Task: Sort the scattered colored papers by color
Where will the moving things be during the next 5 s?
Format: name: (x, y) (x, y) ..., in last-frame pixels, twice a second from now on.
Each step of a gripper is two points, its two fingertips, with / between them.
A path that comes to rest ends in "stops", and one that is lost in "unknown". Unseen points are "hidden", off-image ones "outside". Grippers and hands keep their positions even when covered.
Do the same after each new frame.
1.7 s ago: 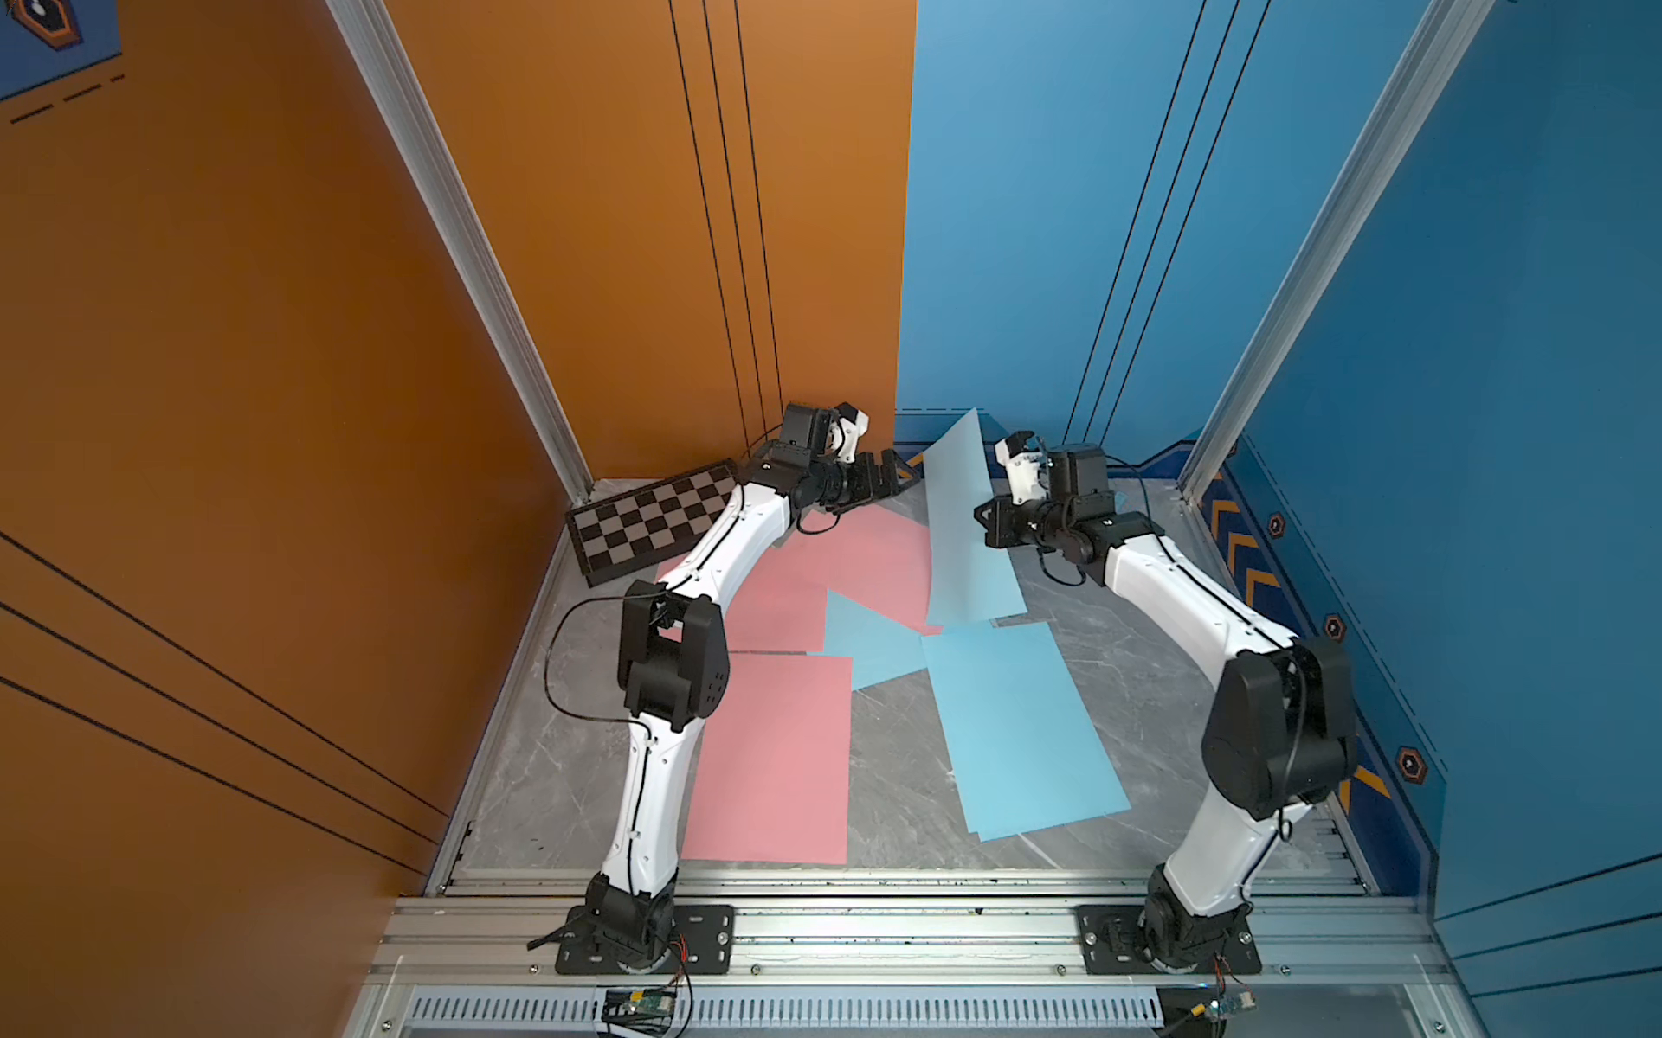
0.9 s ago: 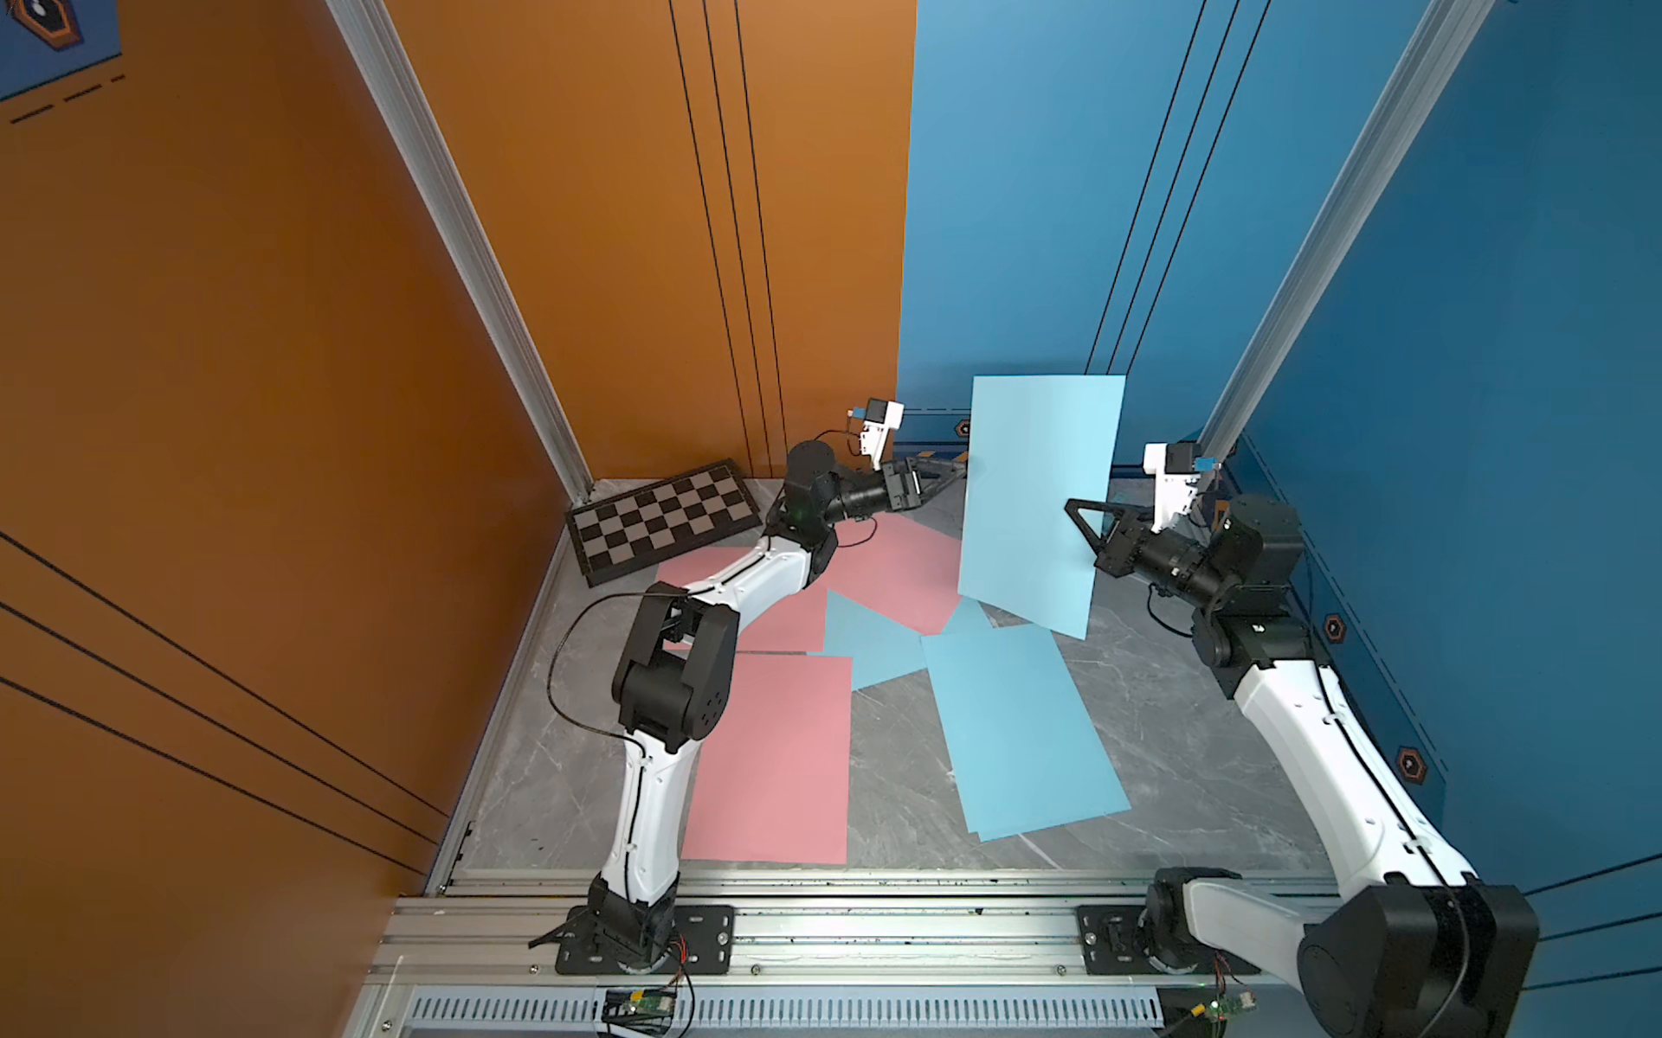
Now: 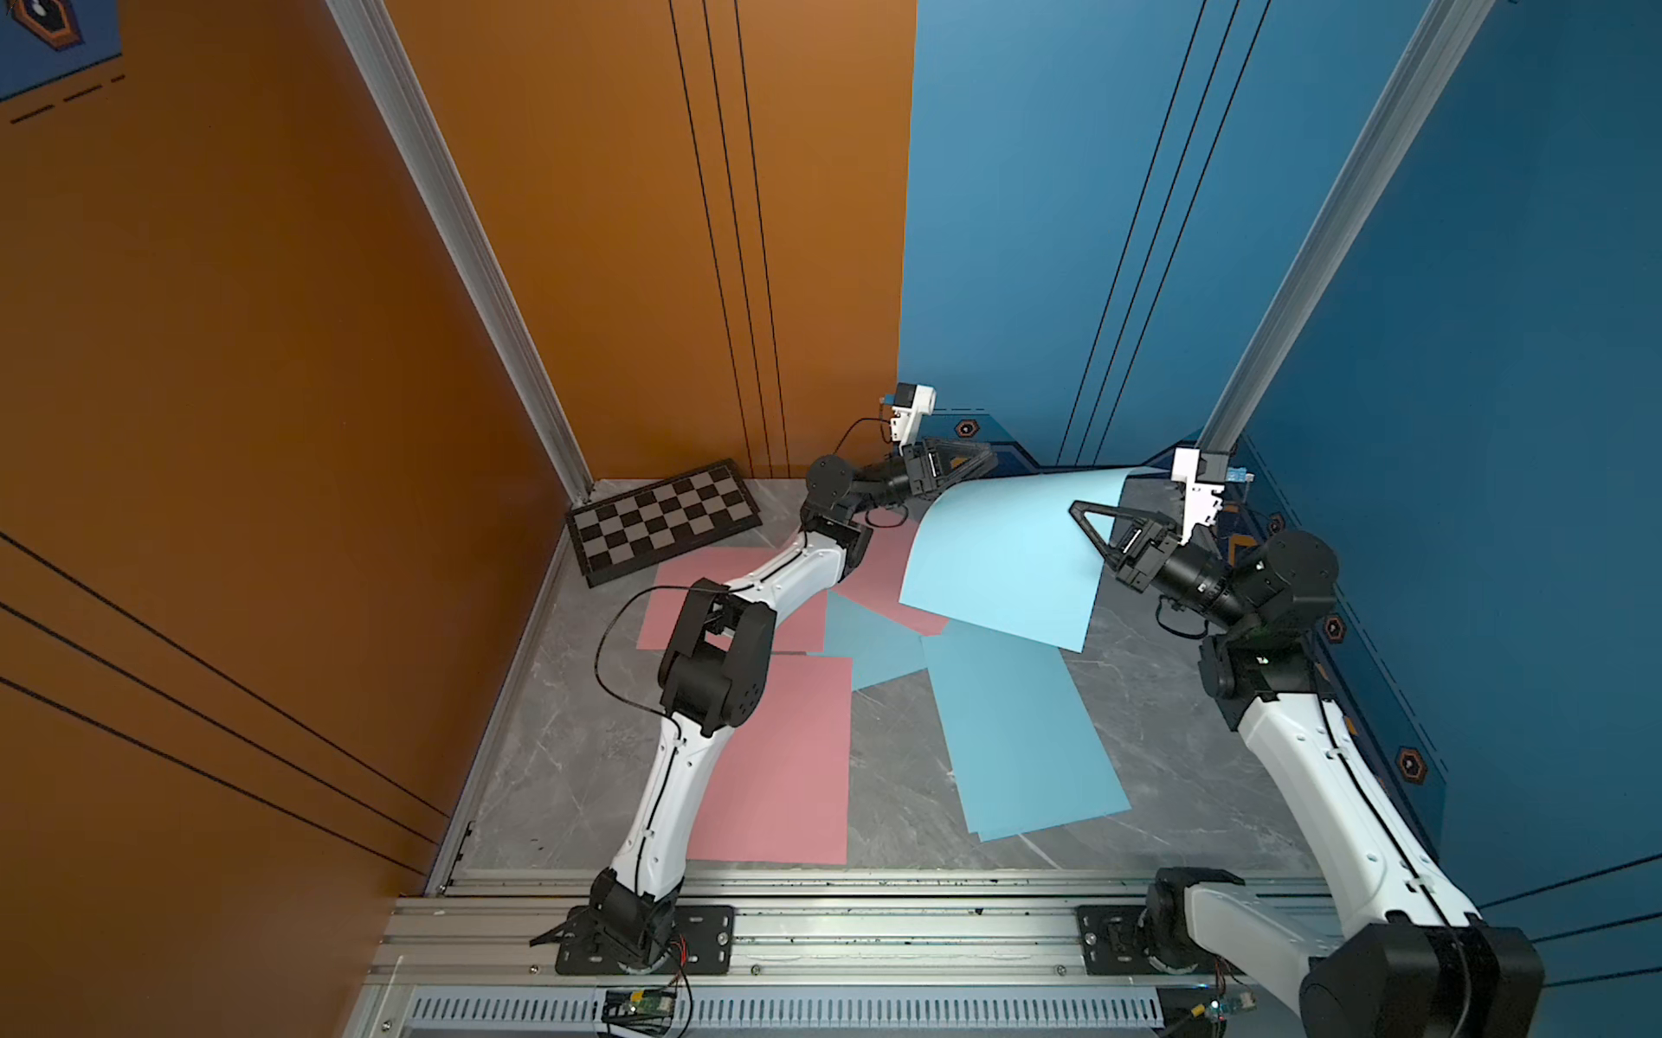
light blue paper sheet: (1013, 545) (1021, 537) (1025, 541) (1036, 549) (1001, 551) (996, 542) (1003, 530) (1013, 540) (1043, 583) (1072, 625) (1035, 687)
robot's left gripper: (997, 458)/(992, 451) (997, 487)/(987, 476) (957, 484)/(948, 477) (923, 525)/(924, 507) (959, 514)/(955, 495) (959, 491)/(954, 480) (950, 500)/(949, 494) (956, 509)/(956, 508) (1032, 564)/(1033, 564) (1062, 617)/(1063, 618) (978, 666)/(979, 665)
robot's right gripper: (1074, 506)/(1074, 505) (1070, 534)/(1071, 534) (1064, 546)/(1066, 547) (1029, 509)/(1031, 508) (1034, 528)/(1035, 528) (1045, 541)/(1045, 541) (1054, 536)/(1055, 536) (1046, 529)/(1071, 538) (1117, 528)/(1172, 558) (1187, 518)/(1244, 562) (1171, 530)/(1224, 574)

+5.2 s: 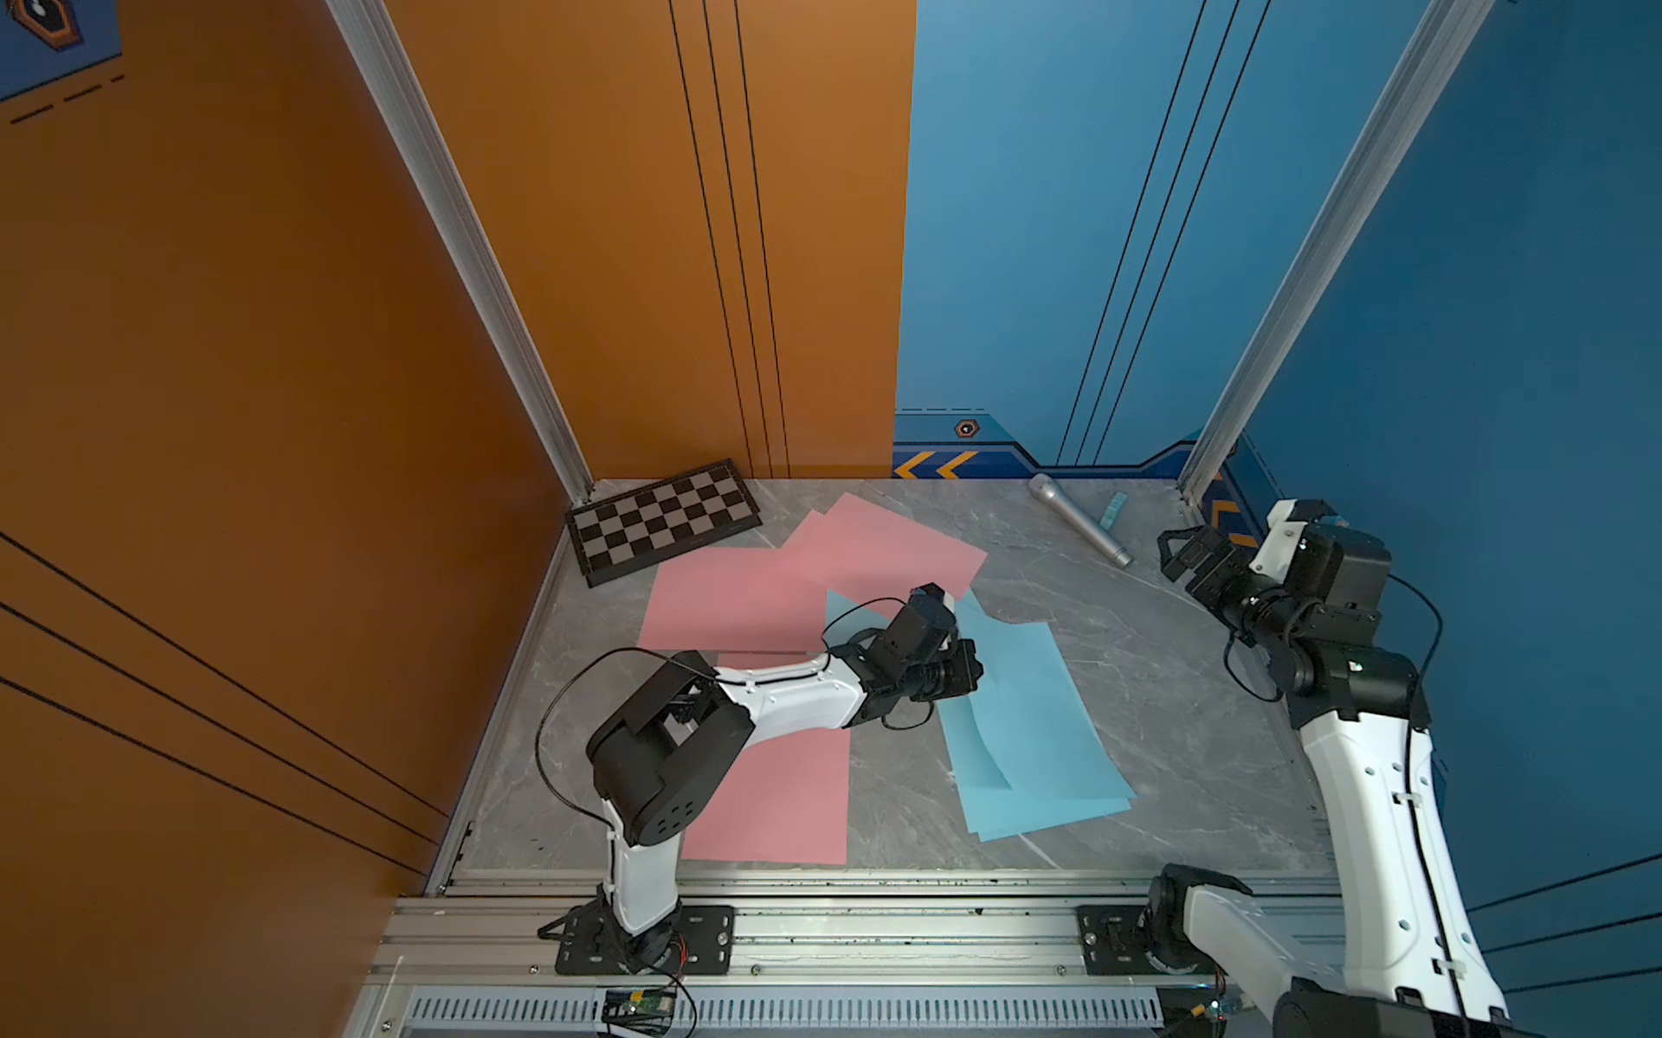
robot's left gripper: (981, 670)/(982, 670) (975, 680)/(976, 680) (954, 692)/(980, 690) (902, 654)/(951, 659) (829, 605)/(887, 592) (842, 601)/(887, 570) (850, 601)/(890, 568) (851, 600)/(891, 566) (859, 593)/(898, 560) stops
robot's right gripper: (1163, 536)/(1215, 580) (1154, 542)/(1204, 585) (1131, 551)/(1180, 592) (1075, 561)/(1124, 596) (1002, 544)/(1049, 569) (944, 507)/(984, 522) (926, 517)/(962, 529) (915, 534)/(946, 545) (927, 548)/(949, 562) (919, 532)/(940, 554) (924, 533)/(943, 546)

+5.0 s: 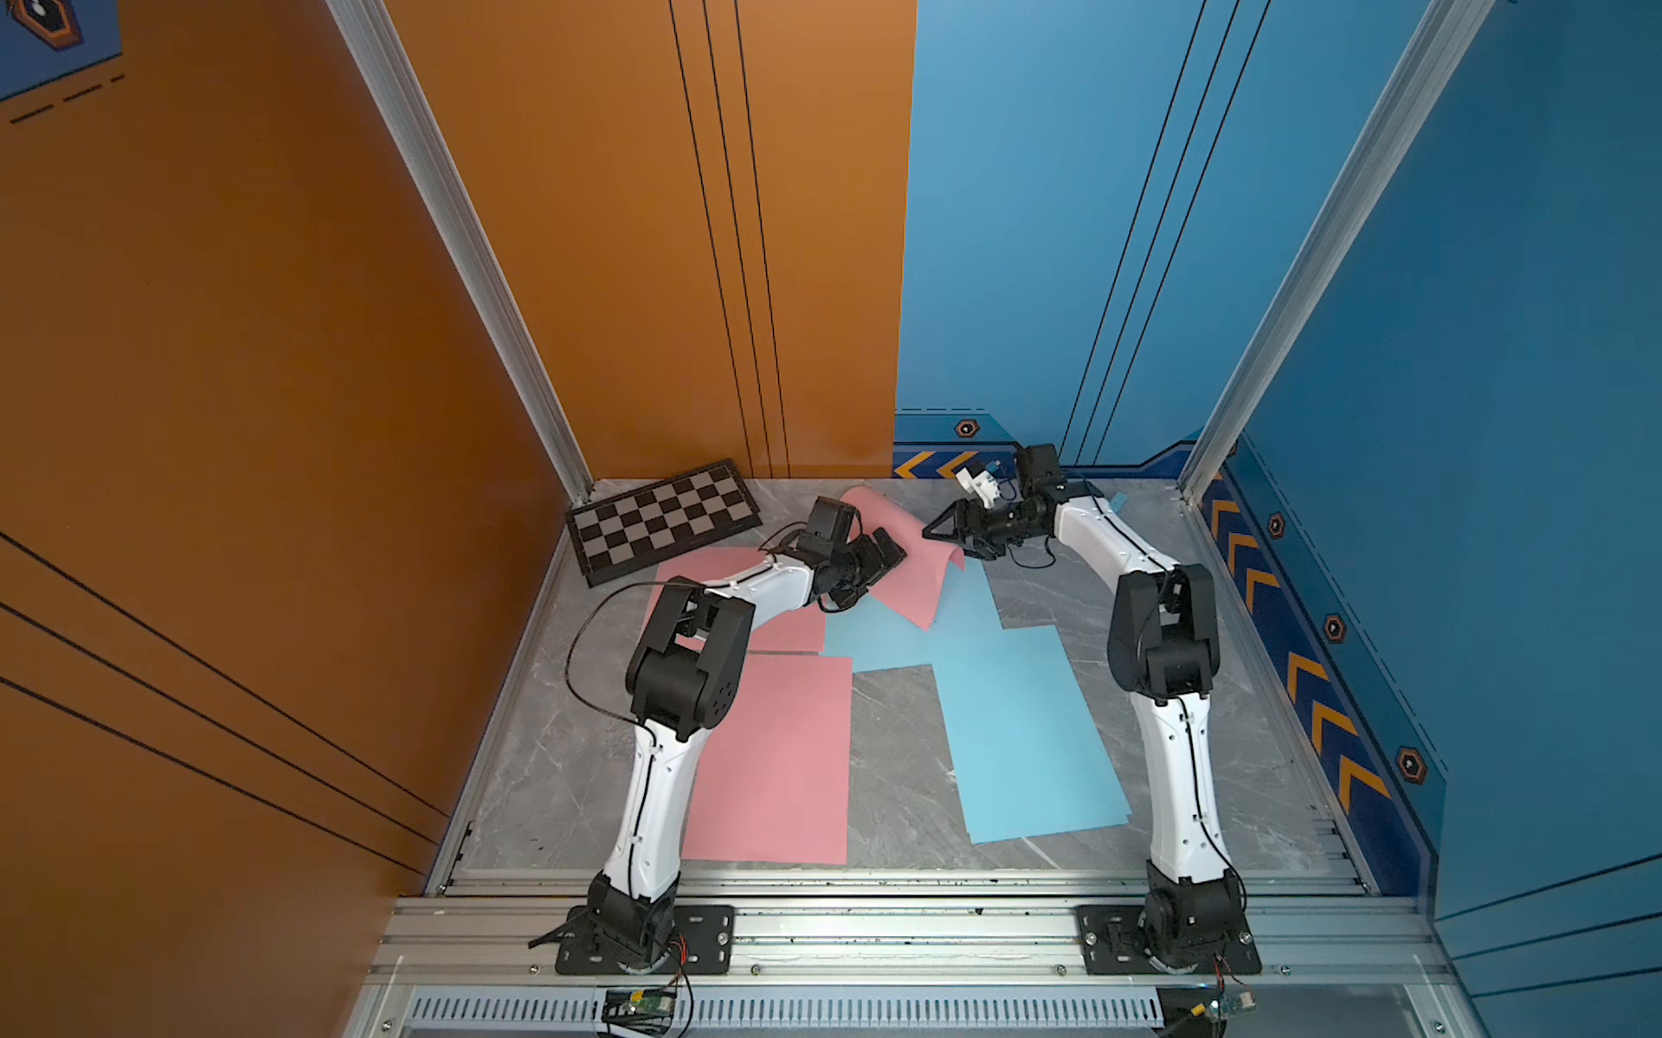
pink paper sheet: (888, 553) (893, 553) (909, 540) (938, 496) (968, 452) (980, 447) (985, 459) (981, 499) (945, 522) (931, 482) (923, 493)
robot's left gripper: (868, 588)/(906, 555) (870, 586)/(907, 553) (866, 573)/(902, 539) (870, 543)/(901, 508) (924, 474)/(938, 452) (947, 457)/(951, 449) (960, 476)/(961, 476) (974, 502)/(975, 502) (970, 520)/(970, 521) (930, 470)/(932, 471) (905, 459)/(907, 459)
robot's right gripper: (924, 533)/(943, 546) (924, 560)/(945, 570) (934, 551)/(943, 555) (944, 504)/(953, 507) (999, 479)/(1007, 482) (1012, 485)/(1020, 490) (1011, 485)/(1034, 501) (1048, 501)/(1069, 529) (1040, 497)/(1044, 520) (1009, 489)/(1000, 506) (969, 460)/(956, 471)

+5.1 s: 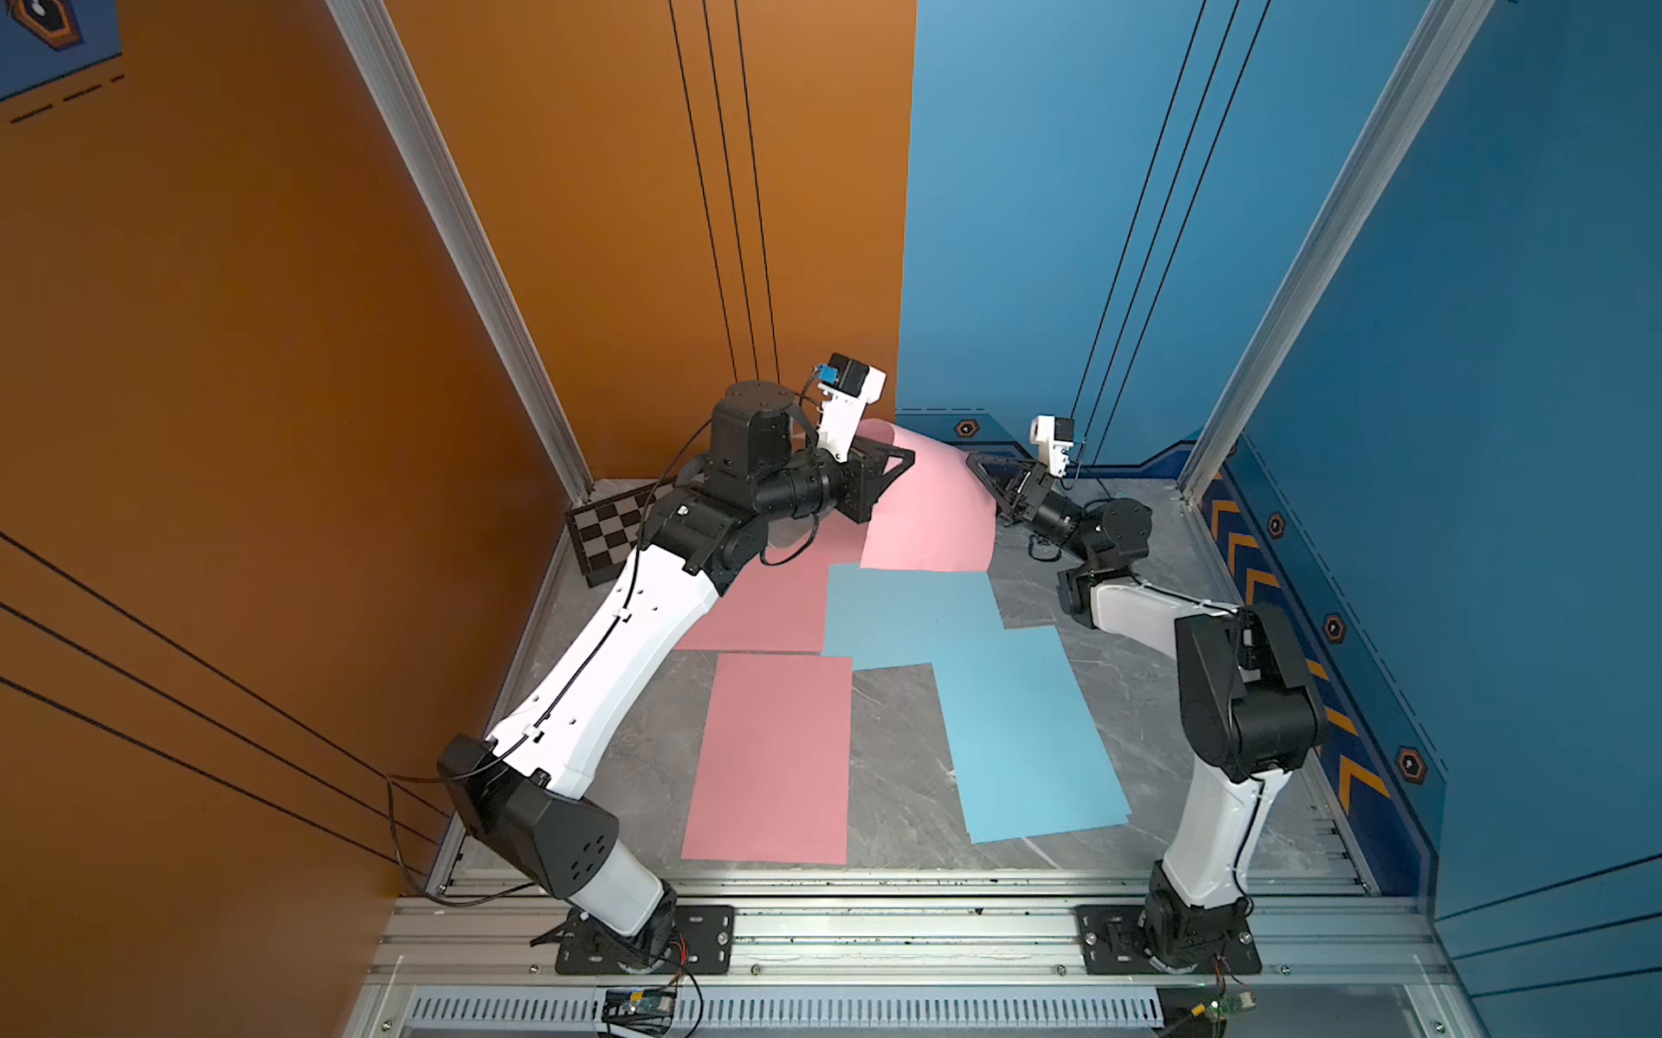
pink paper sheet: (922, 496) (920, 496) (911, 493) (922, 474) (935, 519) (933, 509) (927, 519) (908, 503) (855, 588) (784, 680) (789, 730)
robot's left gripper: (911, 457)/(912, 458) (901, 457)/(902, 457) (908, 446)/(908, 446) (923, 433)/(923, 433) (911, 497)/(911, 497) (887, 490)/(888, 490) (875, 501)/(886, 498) (773, 547)/(822, 532) (678, 583)/(737, 558) (632, 599)/(686, 562) (646, 602)/(698, 566)
robot's right gripper: (969, 458)/(956, 470) (976, 461)/(960, 480) (984, 478)/(967, 509) (988, 478)/(970, 514) (997, 462)/(976, 496) (1005, 465)/(993, 484) (990, 472)/(990, 473) (924, 455)/(924, 456) (836, 588)/(838, 588) (816, 660)/(817, 659) (825, 683)/(826, 684)

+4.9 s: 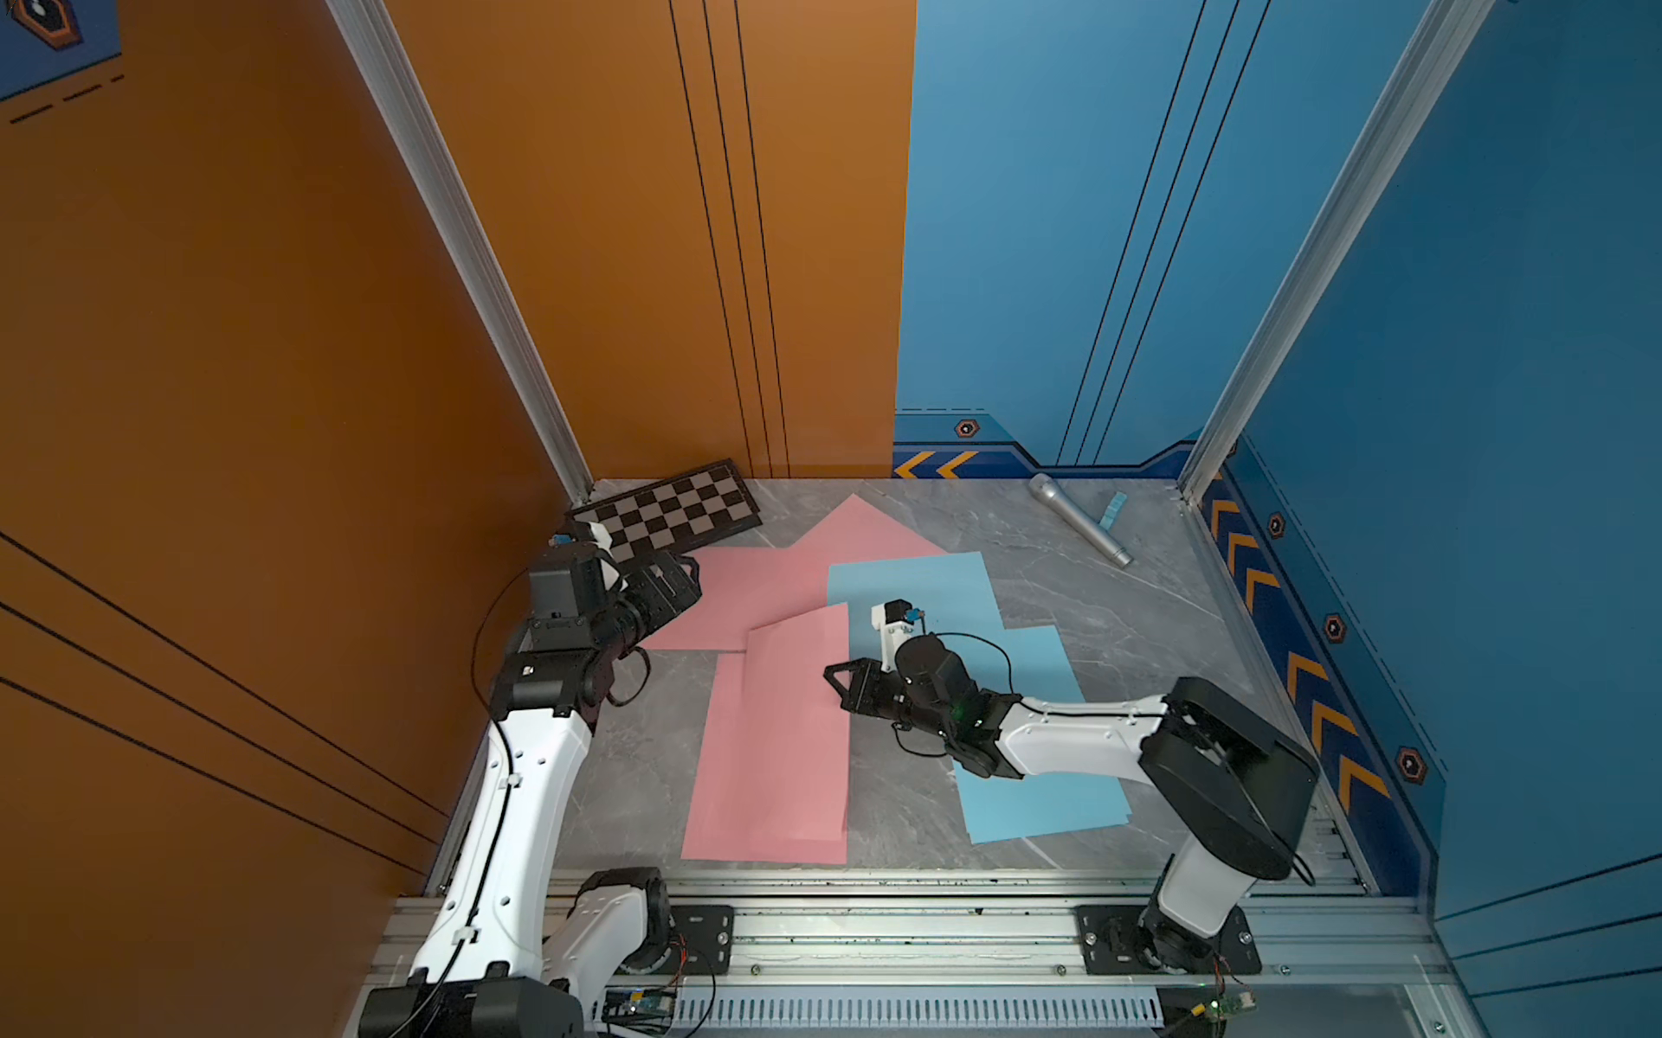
robot's left gripper: (643, 602)/(695, 565) (653, 605)/(705, 568) (657, 604)/(709, 568) (666, 607)/(718, 572) (696, 598)/(749, 568) (786, 571)/(836, 551) (848, 596)/(897, 583) (855, 605)/(903, 591) (865, 603)/(911, 588) (870, 599)/(915, 583) (875, 585)/(920, 567)
robot's right gripper: (827, 672)/(828, 672) (820, 695)/(821, 695) (820, 696)/(821, 696) (823, 687)/(851, 699) (867, 652)/(918, 663) (948, 571)/(998, 592) (971, 573)/(1014, 599) (959, 569)/(997, 594) (944, 564)/(974, 592) (944, 576)/(965, 597) (952, 561)/(963, 572)

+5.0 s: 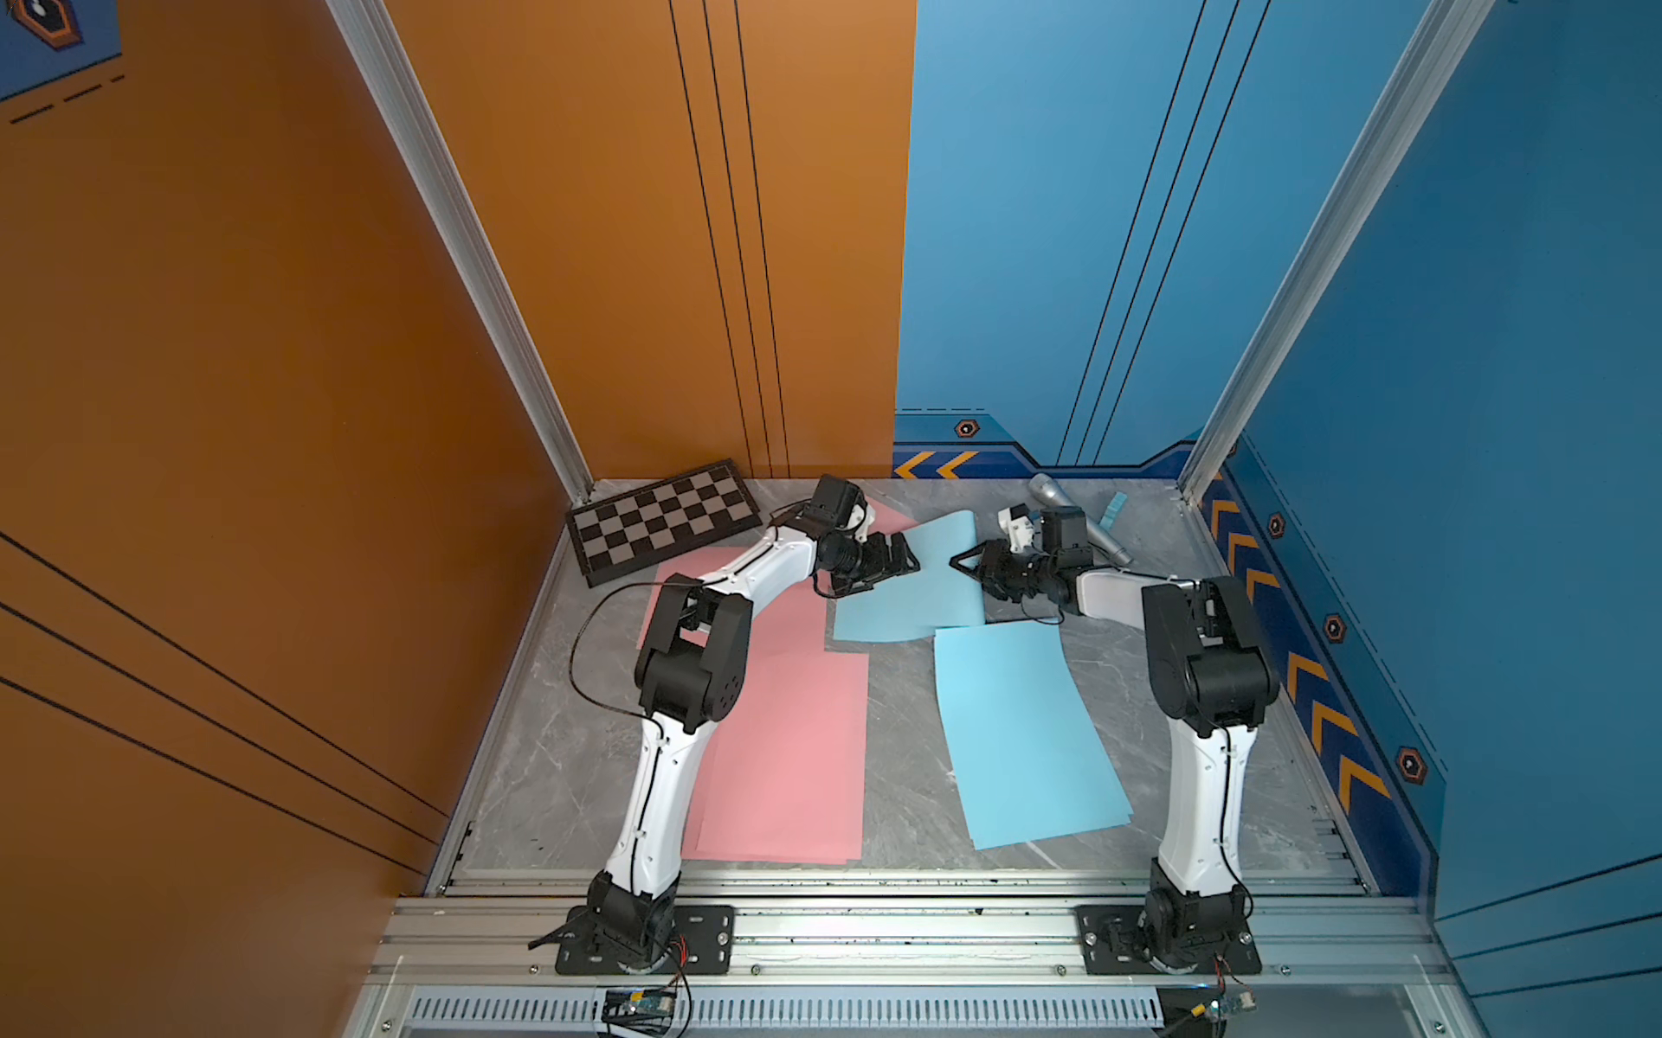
light blue paper sheet: (914, 581) (925, 550) (948, 537) (954, 539) (956, 544) (947, 541) (954, 550) (956, 561) (937, 559) (962, 572) (1028, 610)
robot's left gripper: (875, 585)/(920, 567) (872, 561)/(912, 533) (926, 611)/(953, 574) (940, 593)/(949, 559) (942, 592)/(941, 569) (938, 572)/(938, 571) (925, 571)/(925, 570) (930, 570)/(931, 570) (914, 542)/(915, 542) (974, 576)/(975, 577) (1035, 608)/(1036, 610)
robot's right gripper: (952, 561)/(963, 572) (964, 526)/(973, 536) (977, 515)/(986, 527) (986, 519)/(993, 530) (987, 522)/(993, 532) (990, 523)/(999, 538) (1018, 526)/(1036, 556) (1036, 551)/(1066, 582) (1049, 570)/(1082, 601) (1063, 581)/(1097, 614) (1137, 591)/(1173, 638)

